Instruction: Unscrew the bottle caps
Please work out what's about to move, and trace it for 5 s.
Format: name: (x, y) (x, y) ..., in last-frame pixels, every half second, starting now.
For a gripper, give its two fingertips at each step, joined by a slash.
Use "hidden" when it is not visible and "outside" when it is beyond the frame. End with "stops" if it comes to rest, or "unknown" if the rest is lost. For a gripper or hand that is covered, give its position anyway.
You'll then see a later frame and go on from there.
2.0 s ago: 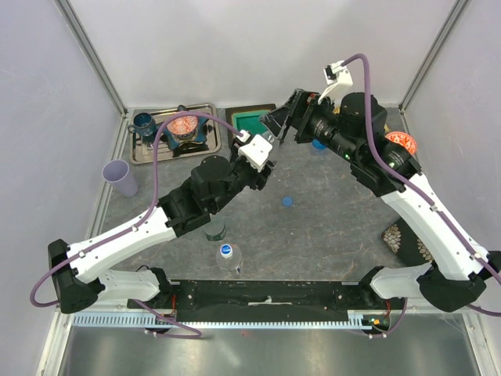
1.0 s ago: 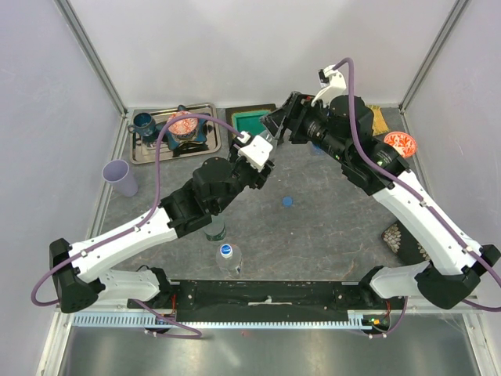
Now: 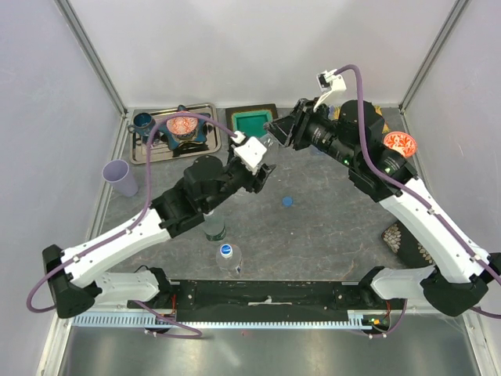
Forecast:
clear bottle with red and white label: (250, 166) (248, 186) (243, 201) (245, 194) (231, 178) (223, 178) (222, 181) (222, 183) (222, 183) (247, 170) (253, 178)
white bottle cap: hidden (271, 149) (275, 173) (282, 175) hidden hidden hidden hidden (294, 212) stops
robot's left gripper: (260, 150)/(275, 165) (273, 183)/(267, 203) (270, 197)/(257, 215) (270, 191)/(259, 208) (257, 166)/(260, 185) (234, 163)/(243, 180) (233, 168)/(243, 184) (233, 170)/(242, 186) (233, 170)/(243, 186) (261, 158)/(267, 175) (274, 171)/(275, 188)
robot's right gripper: (265, 126)/(273, 124) (263, 157)/(264, 147) (266, 181)/(263, 168) (272, 185)/(268, 171) (298, 135)/(307, 133) (293, 209)/(301, 209) (293, 212)/(301, 211) (290, 212)/(302, 211) (288, 195)/(311, 194) (291, 126)/(313, 116) (262, 146)/(279, 135)

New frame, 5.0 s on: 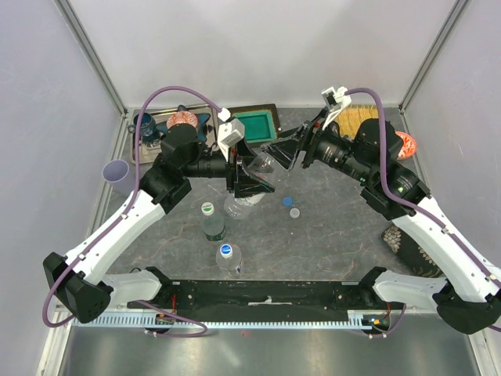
clear bottle with red and white label: (254, 179) (254, 179) (254, 179) (258, 175) hidden hidden (346, 150) stops
robot's left gripper: (274, 171)/(275, 188) (273, 171)/(275, 188) (273, 169)/(275, 186) (269, 162)/(275, 187) (226, 146)/(248, 164) (199, 159)/(225, 171) (198, 167)/(224, 178) (203, 171)/(228, 182) stops
robot's right gripper: (262, 146)/(278, 135) (261, 150)/(274, 141) (266, 148)/(271, 144) (269, 147)/(276, 142) (314, 108)/(326, 110) (343, 127)/(353, 131) (358, 132)/(367, 137) (361, 125)/(369, 130) (358, 125)/(367, 129) (354, 126)/(365, 132) (351, 133)/(366, 140)

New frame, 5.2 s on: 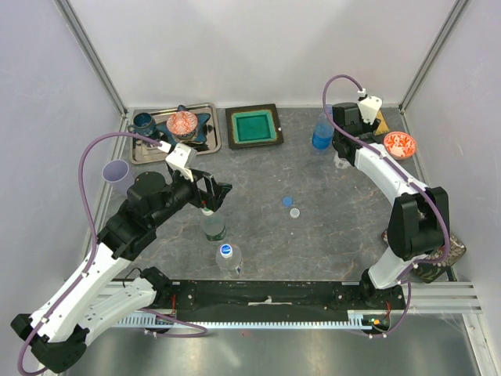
robot's left gripper: (206, 173)/(230, 184) (206, 173)/(230, 184) (206, 173)/(231, 184) (206, 173)/(231, 184) (205, 172)/(230, 183) (169, 152)/(201, 154) (164, 163)/(195, 160) (168, 166)/(199, 164) (171, 171)/(201, 170) stops
robot's right gripper: (352, 132)/(367, 139) (350, 132)/(367, 139) (349, 127)/(367, 135) (345, 126)/(366, 135) (338, 108)/(363, 119) (259, 132)/(283, 126) (221, 201)/(241, 184) (223, 260)/(237, 233) (219, 261)/(234, 237) (218, 259)/(230, 241) (223, 253)/(230, 245)

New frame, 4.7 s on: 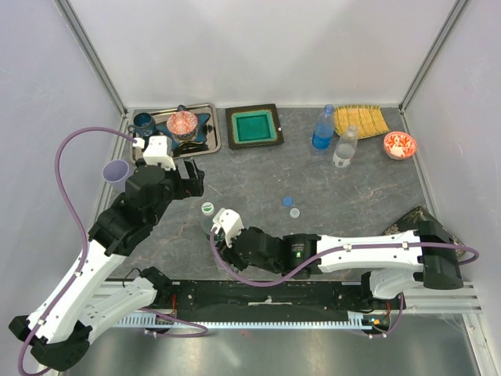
clear bottle with blue and white cap: (229, 259) (237, 245) (268, 137) (248, 152) (252, 160) (256, 168) (248, 164) (244, 161) (246, 159) (251, 154) (252, 152)
robot's left gripper: (172, 173)/(202, 172) (170, 166)/(200, 164) (176, 111)/(205, 113) (230, 127)/(236, 149) (244, 131)/(244, 154) (255, 142)/(253, 163) (258, 151)/(254, 174) (263, 156)/(258, 177) (262, 158)/(262, 172) (258, 148)/(271, 162) (254, 145)/(269, 158)
robot's right gripper: (220, 255)/(227, 245) (230, 235)/(238, 226) (284, 115)/(294, 116) (266, 124)/(272, 123) (267, 136)/(272, 131) (257, 135)/(262, 130) (255, 132)/(259, 127) (252, 129)/(256, 124) (250, 133)/(262, 121) (270, 105)/(288, 103) (258, 116)/(275, 115)

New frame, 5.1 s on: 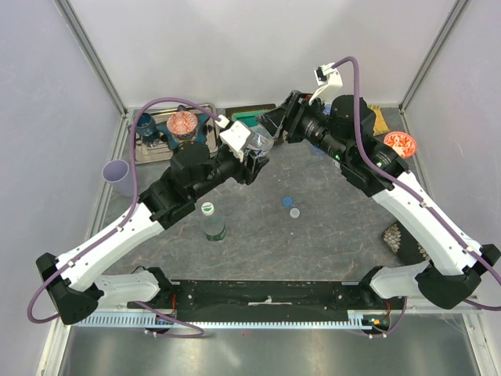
clear bottle with blue and white cap: (251, 152) (251, 154) (250, 170) (249, 185) (248, 188) (253, 174) (251, 160) (249, 155) (248, 156) (248, 163) (248, 181)
robot's left gripper: (253, 144)/(268, 158) (254, 146)/(268, 159) (265, 164)/(270, 181) (268, 191)/(258, 206) (267, 193)/(256, 207) (270, 174)/(269, 189) (257, 151)/(271, 166) (248, 147)/(265, 160) (246, 148)/(263, 160) (250, 153)/(265, 167) (266, 175)/(265, 194)
robot's right gripper: (258, 116)/(273, 116) (261, 118)/(267, 117) (264, 135)/(268, 131) (264, 163)/(265, 154) (264, 176)/(264, 153) (269, 126)/(284, 105) (263, 115)/(282, 113) (256, 119)/(269, 119) (259, 121)/(261, 121) (258, 128)/(263, 126) (263, 150)/(265, 143)

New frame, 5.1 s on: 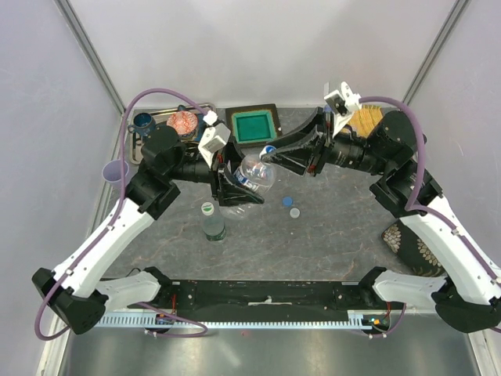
clear bottle with blue and white cap: (248, 183) (245, 197) (247, 193) (249, 179) (251, 163) (252, 159) (252, 158) (252, 160) (253, 162) (250, 178) (246, 201)
robot's left gripper: (267, 179)/(264, 198) (266, 199)/(253, 214) (266, 198)/(254, 214) (268, 183)/(263, 199) (261, 156)/(272, 172) (255, 151)/(270, 164) (253, 150)/(269, 163) (253, 150)/(269, 163) (253, 152)/(269, 166) (267, 176)/(267, 194) (267, 201)/(255, 217)
robot's right gripper: (263, 155)/(265, 148) (265, 179)/(263, 169) (265, 181)/(263, 165) (270, 152)/(280, 123) (271, 115)/(291, 109) (254, 120)/(274, 116) (256, 121)/(274, 118) (258, 122)/(271, 121) (258, 127)/(266, 125) (262, 153)/(266, 144) (264, 181)/(263, 168)

